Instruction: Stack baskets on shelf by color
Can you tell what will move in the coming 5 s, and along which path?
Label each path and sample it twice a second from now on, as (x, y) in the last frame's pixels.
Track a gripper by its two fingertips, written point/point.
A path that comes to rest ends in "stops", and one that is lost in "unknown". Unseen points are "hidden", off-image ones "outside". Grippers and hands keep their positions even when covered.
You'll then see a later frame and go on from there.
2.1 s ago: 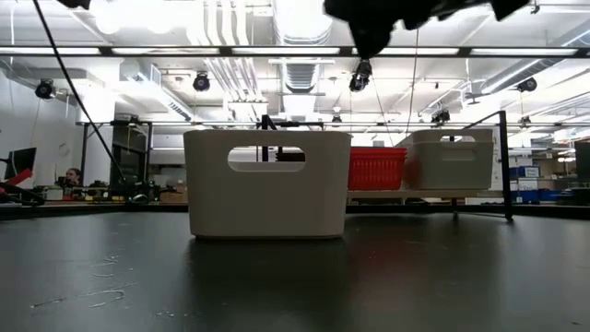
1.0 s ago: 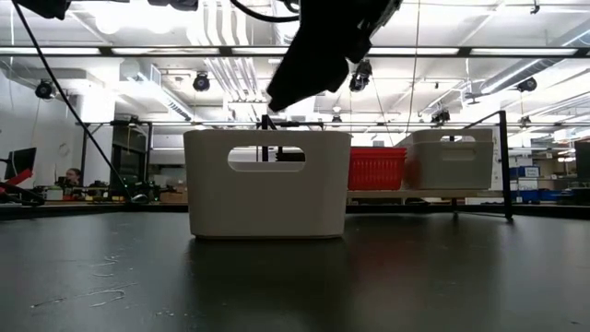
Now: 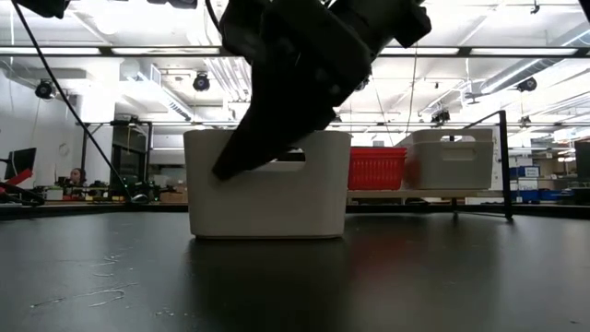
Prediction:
white plastic basket: (267, 184) (303, 97) (371, 21) (414, 22) (429, 47) (433, 75) (435, 97) (439, 114) (443, 136) (443, 145) (443, 146)
right gripper: (218, 176)/(230, 173) (293, 45)/(299, 46) outside outside (419, 34)/(422, 33) (424, 52)/(426, 51) (429, 76)/(431, 74) (434, 94)/(434, 92) (437, 107)/(435, 104) (434, 91)/(430, 90) (417, 71)/(415, 70)

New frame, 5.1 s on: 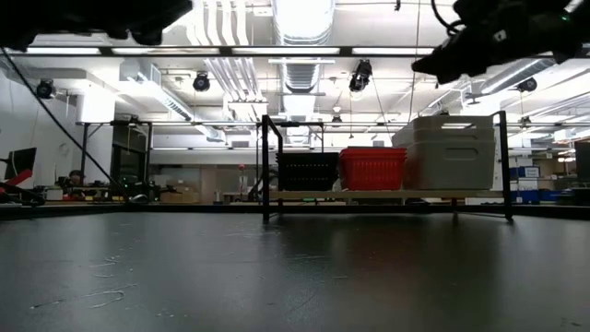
left gripper: (192, 6)/(186, 4) (156, 23)/(151, 21) (147, 23)/(144, 20) (154, 36)/(150, 33) (160, 49)/(157, 46) (167, 63)/(163, 59) (171, 104)/(164, 100) (161, 156)/(163, 149) (151, 201)/(161, 192) (144, 219)/(155, 209) (149, 212)/(161, 203)
right gripper: (413, 67)/(412, 65) (442, 77)/(442, 75) (464, 41)/(463, 39) (463, 47)/(462, 44) (463, 52)/(462, 49) (463, 57)/(462, 54) (462, 81)/(461, 79) (463, 78)/(463, 75) stops

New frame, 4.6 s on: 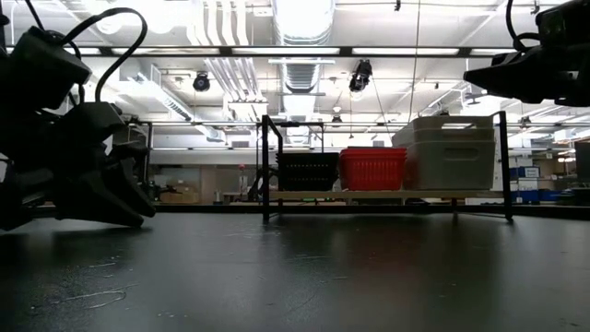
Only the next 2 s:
left gripper: (142, 223)/(154, 213) (151, 209)/(163, 201) stops

